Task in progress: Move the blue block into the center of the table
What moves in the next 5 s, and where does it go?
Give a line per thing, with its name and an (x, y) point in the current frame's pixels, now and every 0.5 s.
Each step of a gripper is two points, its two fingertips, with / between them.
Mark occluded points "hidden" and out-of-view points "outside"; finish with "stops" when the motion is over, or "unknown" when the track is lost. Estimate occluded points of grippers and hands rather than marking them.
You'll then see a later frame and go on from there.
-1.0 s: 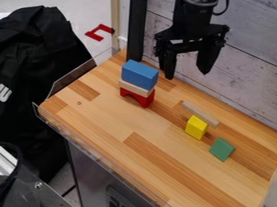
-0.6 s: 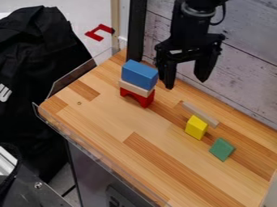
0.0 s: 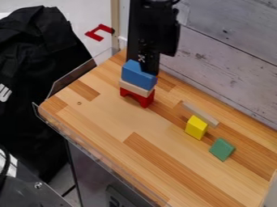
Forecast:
blue rectangular block: (140, 75) (140, 75) (140, 75) (140, 75) (140, 75) (140, 74) (142, 68) (150, 87) (162, 122) (170, 136) (175, 141)
black robot gripper: (150, 74)/(168, 55) (136, 71)/(154, 55) (131, 73)/(149, 58) (131, 78)/(148, 64) (132, 80)/(147, 67) (132, 78)/(145, 67) (135, 72)/(147, 62) (142, 92)/(155, 80) (154, 129)/(166, 116) (163, 143)/(175, 130) (168, 146)/(180, 134)

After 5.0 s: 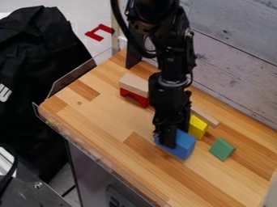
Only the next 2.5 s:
blue rectangular block: (175, 141) (169, 149) (168, 152) stops
black robot gripper: (168, 146)/(180, 134) (161, 155)/(177, 140) (161, 142)/(181, 123) (167, 100)/(189, 83) (152, 92)/(172, 75) (144, 94)/(163, 76)

